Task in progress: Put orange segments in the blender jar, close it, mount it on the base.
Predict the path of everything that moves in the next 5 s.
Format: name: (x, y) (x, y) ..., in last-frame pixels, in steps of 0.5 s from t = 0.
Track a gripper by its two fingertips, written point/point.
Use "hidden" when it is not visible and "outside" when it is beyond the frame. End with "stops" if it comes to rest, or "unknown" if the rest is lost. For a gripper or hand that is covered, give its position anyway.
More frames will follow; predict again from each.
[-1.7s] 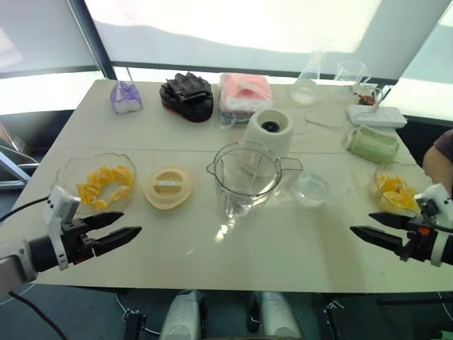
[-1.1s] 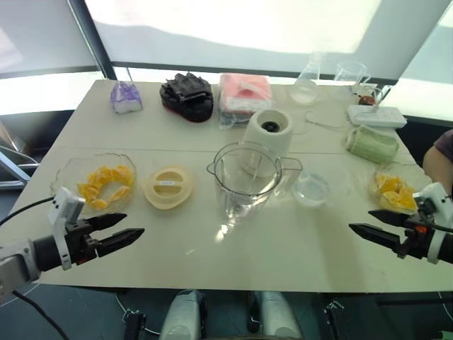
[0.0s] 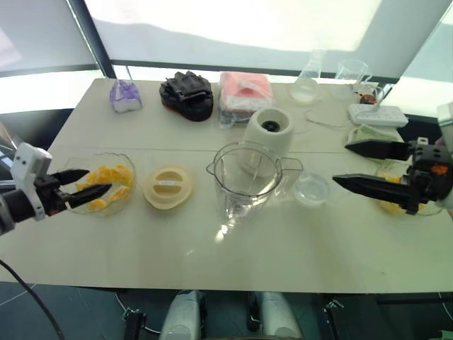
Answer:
orange segment: (120, 193) (120, 193) (120, 193) (120, 193) (120, 193) (126, 156) (133, 119) (183, 114) (256, 149) (244, 189) (239, 207)
left gripper: (90, 171)/(112, 185) (100, 171)/(120, 188) (111, 172)/(127, 190) (119, 177)/(129, 190) (127, 182)/(130, 186) (132, 145)/(136, 149) (137, 108)/(141, 112) (188, 104)/(191, 108) (265, 142)/(266, 147) (265, 139)/(261, 161) (261, 110)/(257, 139)
right gripper: (344, 147)/(332, 178) (314, 147)/(306, 188) (290, 147)/(285, 195) (293, 145)/(284, 191) (293, 142)/(283, 188) (293, 144)/(283, 187) (294, 147)/(282, 187) (303, 151)/(288, 189) (318, 158)/(297, 194) (320, 157)/(298, 191) (335, 162)/(311, 189)

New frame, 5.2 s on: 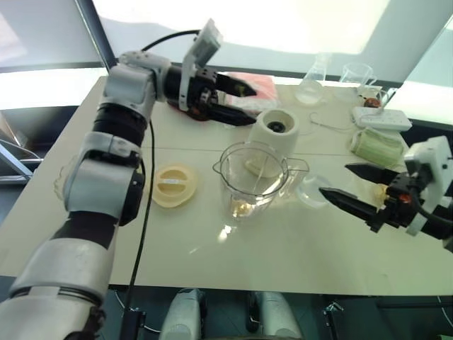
clear plastic measuring cup: (319, 182) (319, 182) (319, 182) (319, 182) (319, 182) (322, 182) (345, 112) (321, 97) (301, 109) (286, 119) (283, 124)
left gripper: (257, 93)/(256, 121) (243, 133)/(242, 167) (234, 144)/(242, 176) (231, 142)/(240, 174) (229, 142)/(239, 172) (219, 144)/(231, 173) (211, 142)/(221, 171) (204, 144)/(214, 172) stops
right gripper: (344, 166)/(319, 188) (386, 189)/(350, 199) (375, 190)/(338, 195) (365, 187)/(331, 192) (351, 184)/(340, 186) (350, 181)/(344, 182) (384, 109)/(379, 111) (362, 84)/(357, 87) (336, 88)/(332, 92) (317, 92)/(312, 97) (311, 93)/(306, 99)

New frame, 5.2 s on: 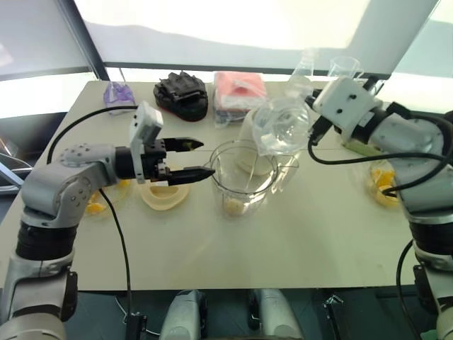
clear plastic measuring cup: (282, 125) (283, 124) (283, 123) (280, 121) (291, 112) (344, 95) (354, 158) (331, 191) (324, 190) (328, 196) (328, 196)
left gripper: (205, 144)/(216, 171) (205, 144)/(216, 171) (205, 144)/(216, 171) (205, 145)/(217, 171) (206, 145)/(217, 172) (209, 142)/(220, 170) (215, 133)/(225, 162) (214, 132)/(226, 160) (213, 137)/(224, 165) (213, 138)/(224, 166) (191, 142)/(202, 168)
right gripper: (311, 93)/(306, 99) (311, 90)/(306, 96) (310, 85)/(305, 92) (308, 81)/(304, 88) (325, 80)/(320, 87) (391, 88)/(386, 91) (395, 159)/(390, 162) (360, 191)/(355, 192) (374, 188)/(342, 193) (376, 203)/(343, 208) (410, 192)/(371, 202)

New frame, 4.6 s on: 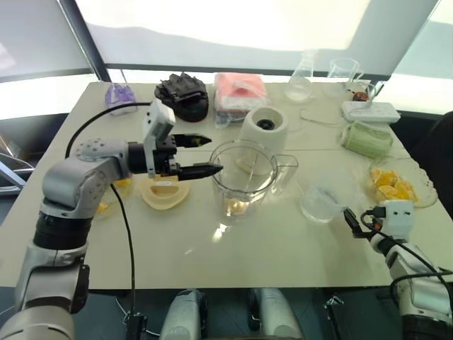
beige blender lid: (164, 188) (165, 188) (168, 187) (172, 185) (173, 185) (173, 185) (173, 186) (191, 138) (235, 95) (249, 128) (252, 159)
clear blender jar: (244, 179) (244, 179) (249, 180) (254, 180) stops
left gripper: (212, 140)/(223, 167) (186, 143)/(197, 169) (164, 148)/(172, 174) (171, 163)/(169, 190) (181, 172)/(178, 198) (184, 175)/(183, 194) (186, 177)/(186, 189) (203, 126)/(203, 136) (250, 78)/(250, 92) (266, 118)/(263, 131) (270, 156)/(265, 166)
right gripper: (378, 205)/(345, 209) (418, 189)/(378, 200) (448, 158)/(402, 180) (400, 123)/(367, 158) (347, 130)/(321, 175) (328, 139)/(304, 183) (317, 145)/(294, 187) (322, 154)/(297, 189) (334, 165)/(307, 189) (332, 163)/(303, 185) (327, 162)/(297, 181)

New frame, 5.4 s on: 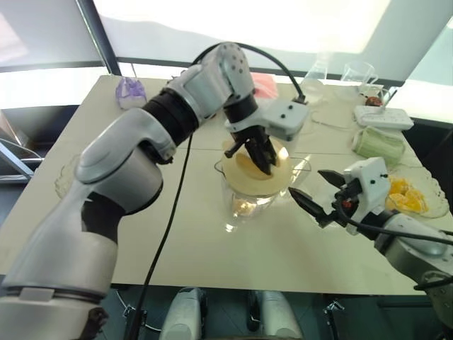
beige blender lid: (256, 166) (256, 168) (254, 168) (252, 169) (249, 169) (247, 169) (252, 170) (254, 170) (251, 167) (246, 178) (241, 180)
clear blender jar: (254, 180) (254, 180) (254, 180) (253, 180) (249, 181) (247, 182) (252, 183) (254, 184) (252, 182) (248, 187) (244, 188)
left gripper: (275, 165)/(270, 175) (275, 165)/(271, 175) (273, 165)/(269, 175) (271, 165)/(267, 175) (268, 164)/(265, 174) (265, 164)/(263, 173) (268, 160)/(269, 169) (271, 159)/(272, 168) (266, 157)/(270, 169) (260, 145)/(268, 176) (268, 124)/(272, 156)
right gripper: (317, 171)/(288, 188) (313, 173)/(283, 189) (308, 174)/(281, 187) (299, 175)/(279, 185) (290, 177)/(282, 182) (288, 177)/(282, 181) (290, 177)/(285, 181) (291, 177)/(286, 181) (290, 175)/(284, 179) (288, 176)/(282, 181) (285, 176)/(279, 180)

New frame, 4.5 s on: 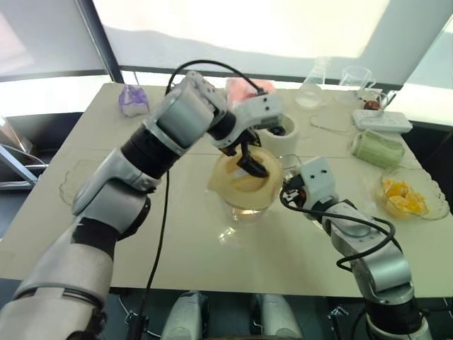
orange segment: (245, 210) hidden hidden (237, 209) (240, 184) (263, 151) (285, 127) (281, 107) (278, 94) (274, 109) (270, 116)
beige blender lid: (246, 178) (241, 180) (236, 180) (232, 169) (238, 133) (270, 83) (293, 42) (299, 14) (306, 4) (297, 29) (290, 41)
clear blender jar: (248, 187) (244, 188) (240, 188) (236, 182) (241, 153) (272, 118) (293, 91) (293, 68) (296, 56) (289, 73) (283, 82)
left gripper: (260, 145)/(268, 176) (268, 124)/(272, 156) (268, 103)/(271, 135) (237, 90)/(249, 116) (204, 80)/(219, 97) (179, 58)/(198, 73) (198, 112)/(216, 134) (200, 120)/(218, 140) (202, 115)/(221, 136) (200, 113)/(220, 133) (199, 111)/(219, 132)
right gripper: (288, 176)/(282, 181) (285, 176)/(279, 180) (281, 175)/(275, 179) (276, 168)/(270, 172) (285, 137)/(279, 141) (317, 97)/(312, 101) (339, 67)/(333, 71) (343, 47)/(338, 51) (343, 43)/(338, 46) (333, 61)/(328, 63) (325, 70)/(320, 72)

